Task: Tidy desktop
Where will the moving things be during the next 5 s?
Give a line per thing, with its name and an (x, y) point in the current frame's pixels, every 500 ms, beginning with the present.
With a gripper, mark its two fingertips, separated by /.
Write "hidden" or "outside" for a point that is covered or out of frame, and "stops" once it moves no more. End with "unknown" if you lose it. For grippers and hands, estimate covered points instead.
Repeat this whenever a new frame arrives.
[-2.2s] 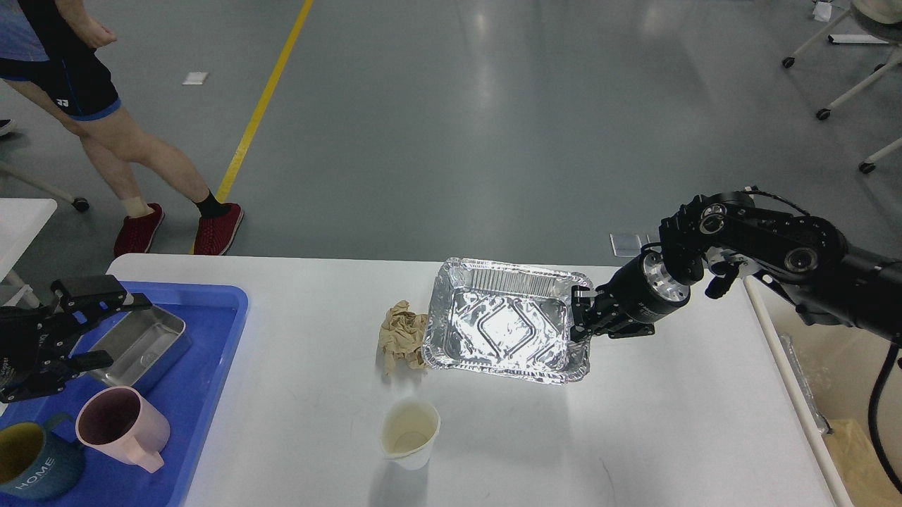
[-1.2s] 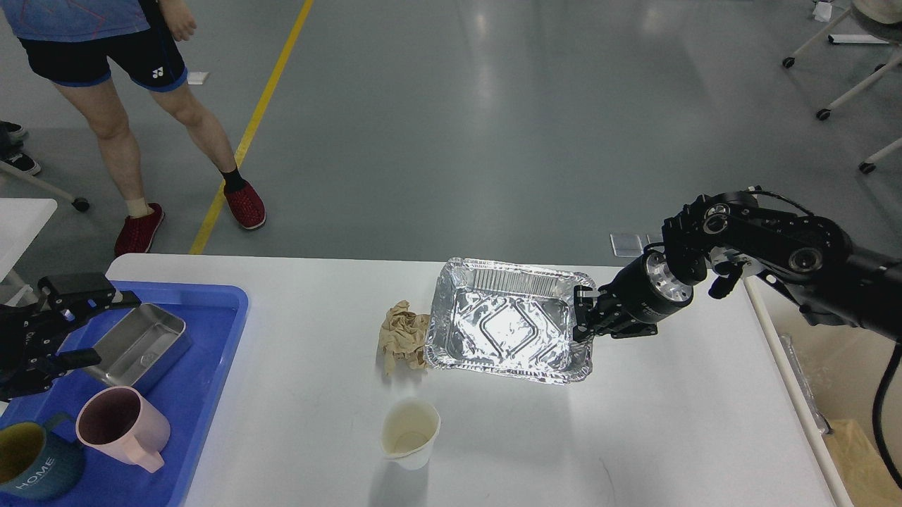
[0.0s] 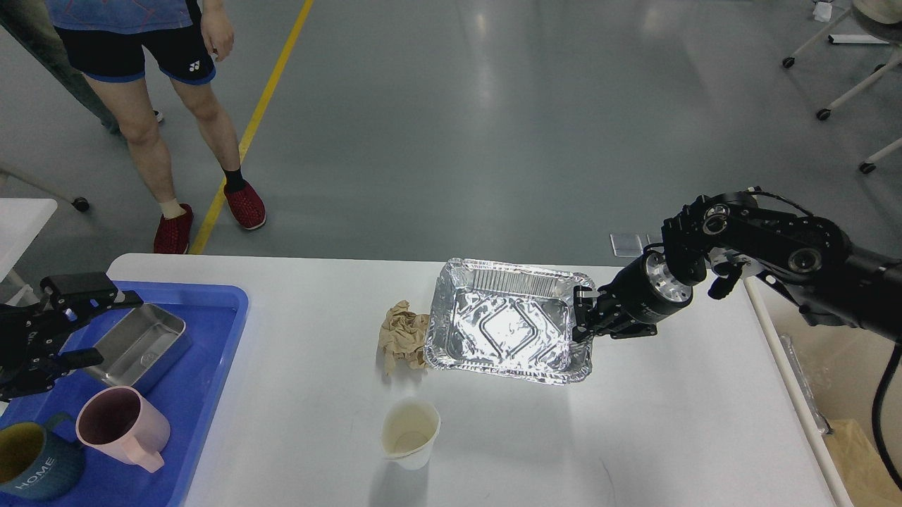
aluminium foil tray: (509, 321) (509, 321) (509, 323) (510, 325) (512, 330) (512, 332) (514, 334) (516, 334) (517, 337) (518, 341) (523, 344)
white paper cup: (410, 434) (410, 434) (410, 434) (410, 434) (410, 434) (410, 434) (410, 434) (410, 434) (410, 434) (410, 434) (392, 427)
robot's left gripper: (140, 301)/(102, 353) (140, 300)/(103, 352) (167, 299)/(130, 348) (302, 317)/(263, 354) (368, 364)/(321, 387) (378, 383)/(328, 401) (392, 395)/(342, 411) (401, 397)/(352, 414) (407, 413)/(362, 427) (404, 418)/(374, 428) (369, 435)/(369, 435)
robot's right gripper: (571, 335)/(571, 335) (571, 336)/(571, 336) (571, 338)/(571, 338) (571, 340)/(571, 340) (573, 345)/(573, 345) (573, 348)/(573, 348) (573, 349)/(573, 349) (577, 351)/(577, 351) (578, 353)/(578, 353) (579, 358)/(579, 358) (585, 362)/(585, 362)

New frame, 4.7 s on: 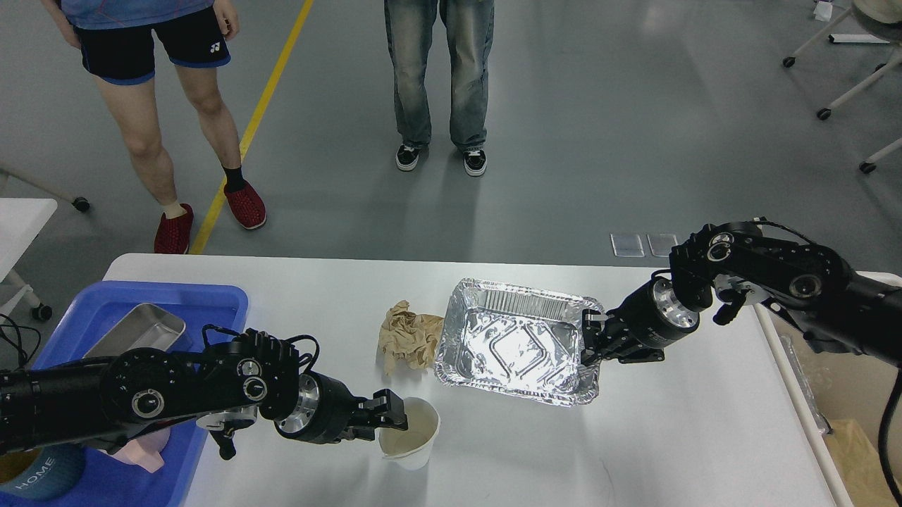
aluminium foil tray: (519, 342) (524, 345) (524, 342) (521, 345) (503, 339) (484, 335) (477, 339) stops
white paper cup: (410, 434) (384, 424) (321, 381) (149, 294) (240, 256) (387, 245) (452, 281) (469, 302) (486, 323) (483, 362) (479, 369)
robot's left gripper: (401, 424)/(379, 431) (365, 430)/(365, 430) (285, 377)/(285, 377) (117, 293)/(117, 293) (180, 234)/(179, 234) (389, 254)/(388, 254) (463, 299)/(462, 299) (483, 325)/(480, 325) (485, 321)/(451, 320) (526, 261)/(473, 265) (444, 182)/(388, 196)
robot's right gripper: (580, 359)/(580, 359) (586, 361)/(586, 361) (585, 360)/(585, 360) (582, 362)/(582, 362) (562, 350)/(562, 350) (545, 353)/(545, 353) (537, 354)/(537, 354) stops

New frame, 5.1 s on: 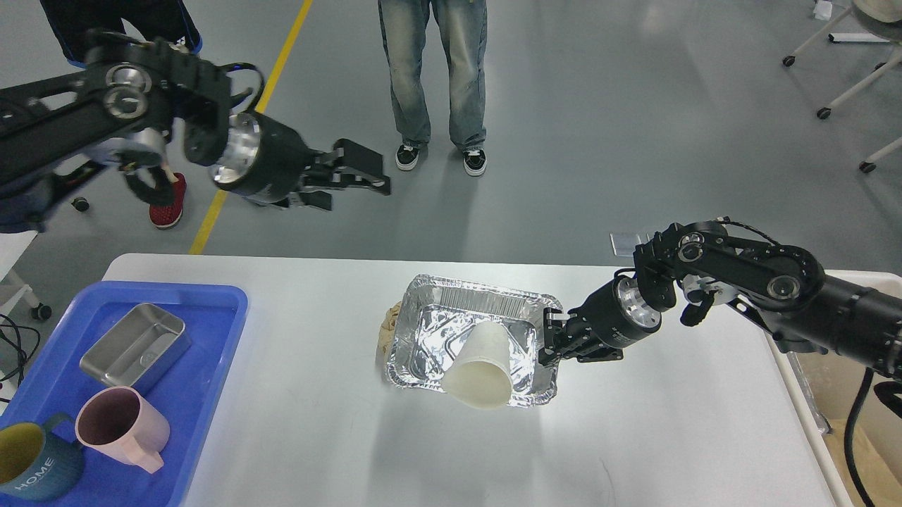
aluminium foil tray: (474, 341) (469, 353) (469, 355) (473, 355) (472, 355) (475, 356) (480, 356) (483, 356) (486, 358) (496, 354) (493, 356)
crumpled brown paper: (411, 337) (411, 337) (411, 337) (411, 337) (411, 337) (411, 337) (411, 337) (411, 337) (409, 334) (367, 263) (275, 211)
robot's left gripper: (381, 185)/(327, 200) (99, 172)/(35, 200) (117, 184)/(55, 212) (294, 266)/(246, 288) (361, 304)/(317, 328) (396, 321)/(356, 348) (411, 316)/(374, 345) (407, 329)/(385, 347) (395, 342)/(395, 342) (347, 270)/(347, 270) (242, 214)/(240, 214)
robot's right gripper: (537, 359)/(537, 359) (532, 368)/(532, 368) (532, 371)/(532, 371) (536, 372)/(536, 372) (535, 371)/(535, 371) (538, 372)/(538, 372) (544, 373)/(544, 373) (546, 375)/(546, 375) (549, 375)/(549, 375) stops

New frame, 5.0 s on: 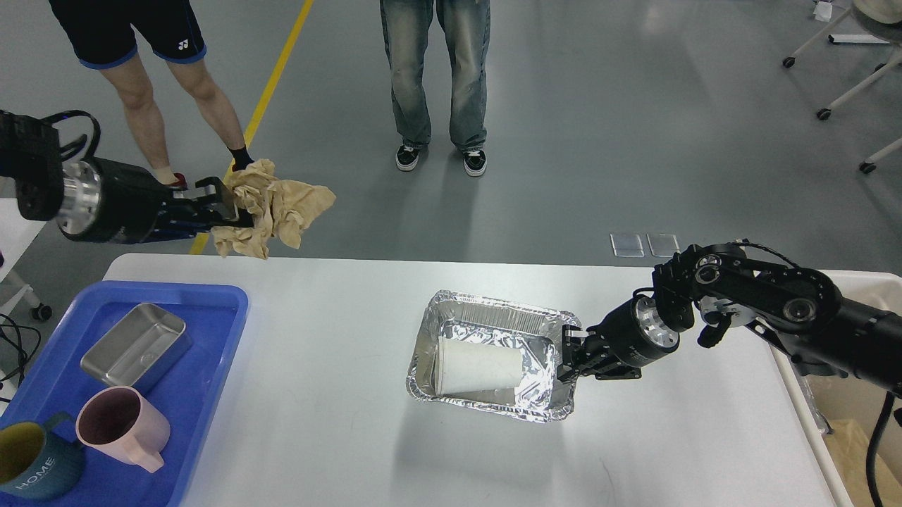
aluminium foil tray: (493, 356) (492, 358) (493, 359) (494, 361) (494, 362) (493, 363) (495, 362) (498, 364) (494, 357) (483, 337) (524, 305)
white paper cup: (478, 368) (475, 368) (476, 370) (478, 374) (479, 375) (479, 376) (481, 375) (482, 378) (478, 372) (469, 355) (504, 317)
crumpled brown paper: (269, 208) (195, 154) (325, 179) (437, 235) (474, 288) (503, 331) (508, 331) (512, 335) (510, 328) (503, 307) (542, 278)
robot's left gripper: (236, 209)/(235, 210) (158, 154)/(157, 155) (255, 164)/(253, 166) (460, 285)/(456, 285) (500, 336)/(459, 341) (503, 305)/(452, 318) (496, 248)/(449, 272) (386, 152)/(381, 209) (201, 174)/(247, 218) (173, 221)/(221, 260) (198, 200)/(243, 241)
robot's right gripper: (555, 375)/(555, 375) (554, 375)/(554, 375) (555, 376)/(555, 376) (558, 380)/(558, 380) (556, 380)/(556, 380) (556, 381)/(556, 381) (556, 381)/(556, 381) (557, 384)/(557, 384) (551, 374)/(551, 374) (546, 355)/(546, 355) (582, 330)/(582, 330)

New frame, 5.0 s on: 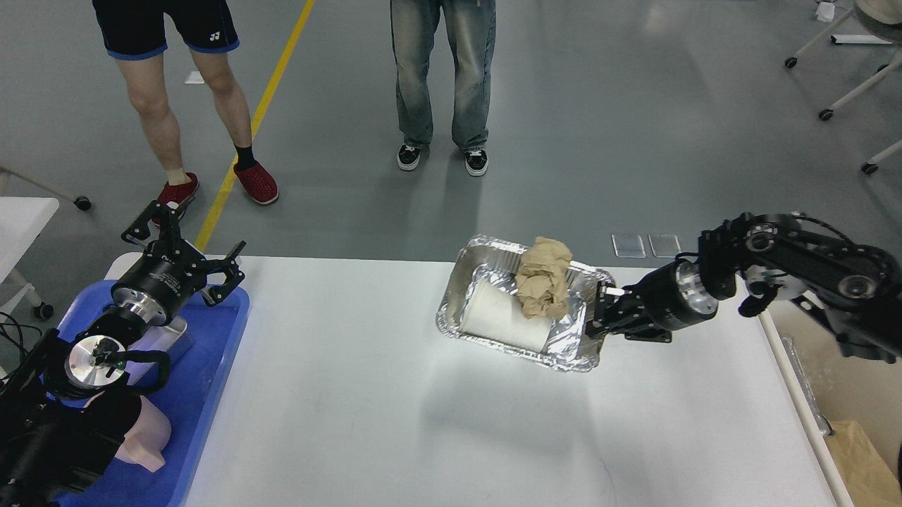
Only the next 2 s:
aluminium foil tray: (524, 304) (742, 250) (846, 316) (868, 402) (847, 442)
white paper cup: (505, 317) (706, 247) (817, 305) hidden hidden
crumpled brown paper: (543, 277) (767, 237) (855, 304) (869, 393) (860, 452)
robot's left gripper: (199, 200)/(243, 242) (213, 203)/(256, 245) (212, 215)/(254, 257) (212, 221)/(252, 262) (217, 216)/(258, 258)
robot's right gripper: (585, 328)/(585, 328) (800, 304)/(800, 304) outside outside (900, 301)/(899, 360)

